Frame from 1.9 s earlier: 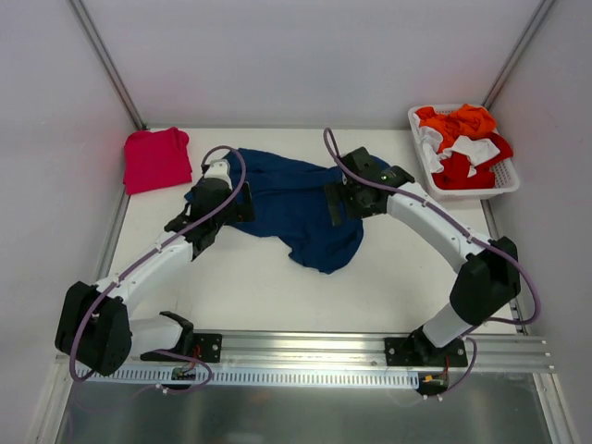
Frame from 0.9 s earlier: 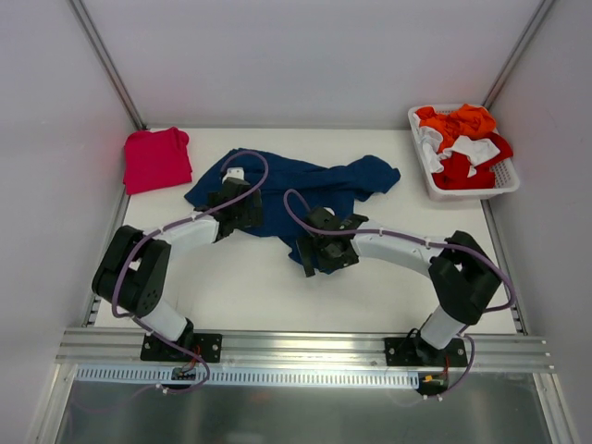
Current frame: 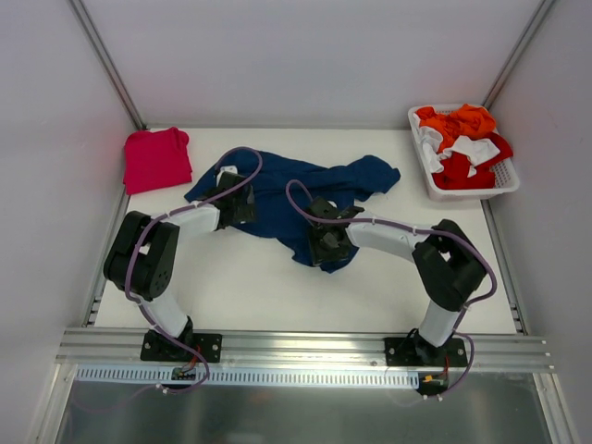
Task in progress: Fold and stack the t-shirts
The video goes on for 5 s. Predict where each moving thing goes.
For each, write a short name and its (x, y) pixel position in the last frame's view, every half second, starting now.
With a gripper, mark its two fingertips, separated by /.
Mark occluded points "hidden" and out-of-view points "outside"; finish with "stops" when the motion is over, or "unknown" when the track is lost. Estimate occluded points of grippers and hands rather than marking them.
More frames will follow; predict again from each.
navy blue t-shirt: (294, 202) (298, 206) (311, 228) (314, 234) (314, 240) (313, 248) (310, 252) (306, 256) stops
robot's left gripper: (221, 219)/(249, 216) (229, 228)/(230, 228) (230, 238)/(231, 238) (236, 238)/(237, 238) (236, 252)/(237, 252) (233, 289)/(234, 289) (223, 281)/(241, 278) (224, 233)/(258, 230) (229, 236)/(261, 233) (228, 232)/(259, 229) (230, 225)/(260, 221)
robot's right gripper: (318, 263)/(331, 261) (339, 274)/(340, 274) (361, 301)/(363, 301) (349, 309)/(381, 303) (353, 299)/(387, 294) (351, 293)/(385, 289) (348, 280)/(382, 275) (354, 237)/(386, 237) (346, 203)/(375, 205) (346, 194)/(373, 196) (348, 191)/(373, 192)

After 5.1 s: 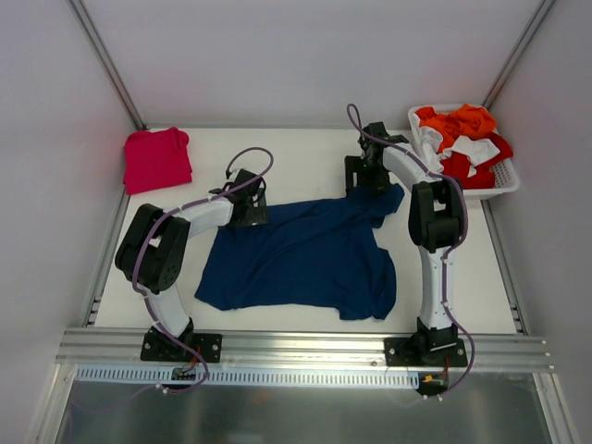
navy blue t-shirt: (305, 255) (304, 255) (302, 253) (300, 247) (299, 238) stops
robot's left gripper: (230, 225)/(260, 221) (239, 219)/(246, 218) (238, 214)/(239, 214) (237, 185)/(239, 185) (218, 184)/(222, 183) (201, 180)/(229, 171) (252, 207)/(253, 207) (246, 248)/(247, 248) (245, 266)/(246, 266) stops
robot's right gripper: (349, 195)/(372, 196) (360, 197)/(360, 197) (361, 198)/(361, 198) (362, 177)/(362, 177) (357, 161)/(357, 161) (341, 165)/(366, 168) (355, 197)/(355, 197) (364, 265)/(364, 265) (378, 285)/(378, 285) (383, 299)/(383, 299) (379, 293)/(379, 293)

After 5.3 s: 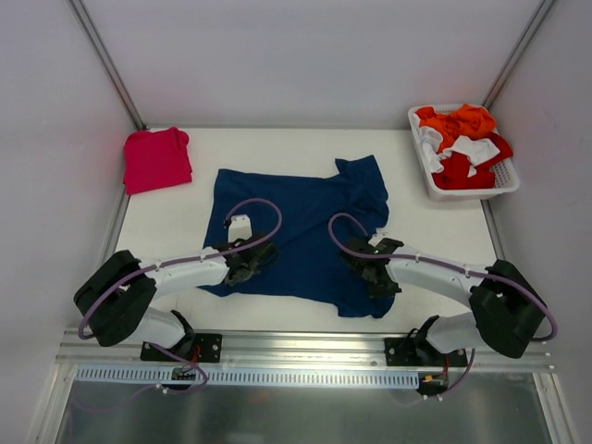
navy blue t-shirt: (298, 237) (298, 237) (298, 237) (296, 241) (295, 244) stops
robot's left gripper: (242, 269)/(243, 269) (243, 271)/(244, 271) (243, 272)/(243, 272) (238, 280)/(239, 280) (236, 282)/(237, 282) (234, 284)/(235, 284) (233, 285)/(234, 285) (226, 291)/(227, 291) (222, 294)/(223, 294) (232, 286)/(233, 286) (239, 289)/(240, 288)
robot's right gripper: (387, 294)/(387, 294) (391, 293)/(391, 293) (375, 297)/(375, 297) (374, 299)/(374, 299) (387, 302)/(387, 302) (389, 291)/(389, 291) (376, 292)/(376, 292) (385, 295)/(385, 295) (389, 297)/(389, 297) (378, 289)/(378, 289) (382, 300)/(382, 300)

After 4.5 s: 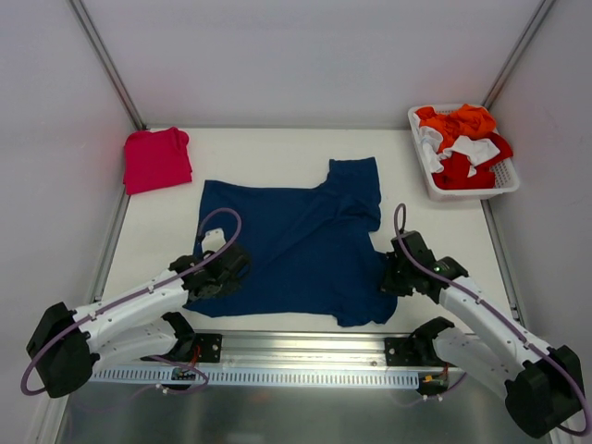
navy blue t-shirt: (292, 248) (292, 248) (292, 248) (292, 248) (292, 248) (292, 248) (292, 247) (291, 240) (291, 234) (291, 228) (291, 222)
robot's left gripper: (231, 286)/(232, 286) (239, 289)/(240, 288) (237, 289)/(238, 289) (244, 250)/(245, 250) (246, 224)/(246, 224) (232, 214)/(233, 214) (220, 217)/(220, 217) (221, 207)/(222, 206) (222, 201)/(223, 200) (222, 188)/(223, 188) (228, 193)/(260, 186)
robot's right gripper: (379, 289)/(379, 289) (381, 300)/(381, 300) (393, 303)/(393, 303) (379, 268)/(379, 268) (347, 232)/(347, 232) (334, 208)/(334, 208) (353, 211)/(353, 211) (342, 212)/(342, 212) (339, 197)/(339, 197) (348, 184)/(348, 184) (349, 200)/(358, 199)

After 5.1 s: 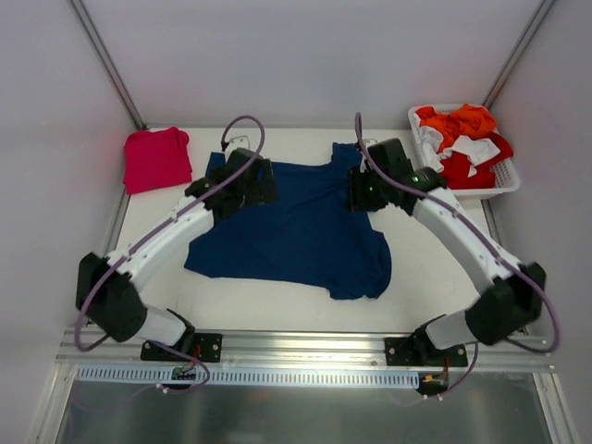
robot's left gripper: (235, 198)/(269, 192) (242, 259)/(274, 260) (248, 260)/(280, 260) (246, 264)/(278, 264) (246, 261)/(278, 261) (246, 261)/(278, 261) (246, 261)/(278, 262) (246, 261)/(278, 263) (272, 263)/(302, 266) stops
robot's right gripper: (347, 206)/(358, 205) (363, 286)/(374, 285) (349, 300)/(358, 298) (339, 293)/(349, 291) (337, 296)/(346, 294) (341, 299)/(341, 299) (318, 307)/(318, 307) (304, 317)/(327, 308) (336, 318)/(354, 313) (352, 315)/(356, 314) (346, 315)/(354, 313)

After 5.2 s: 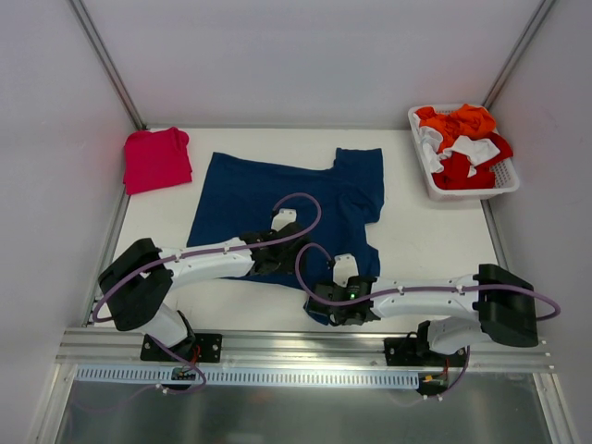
navy blue t-shirt: (290, 227) (290, 227) (290, 227) (290, 227) (290, 227) (290, 227) (290, 227) (290, 227) (292, 230) (298, 237) (299, 240)
robot's left gripper: (272, 263)/(300, 266) (270, 264)/(298, 268) (269, 263)/(298, 267) (264, 261)/(293, 265) (258, 259)/(288, 263) (256, 260)/(286, 264) (256, 261)/(285, 265) (255, 261)/(285, 266) (255, 263)/(284, 268) (256, 268)/(285, 273) (272, 273)/(274, 273)
robot's right gripper: (343, 314)/(352, 312) (339, 314)/(349, 312) (341, 315)/(351, 314) (340, 319)/(349, 317) (347, 321)/(347, 321) (344, 318)/(353, 315) (344, 317)/(353, 315) (346, 313)/(346, 313) (365, 317)/(365, 317) (388, 319)/(388, 319) (386, 319)/(386, 319)

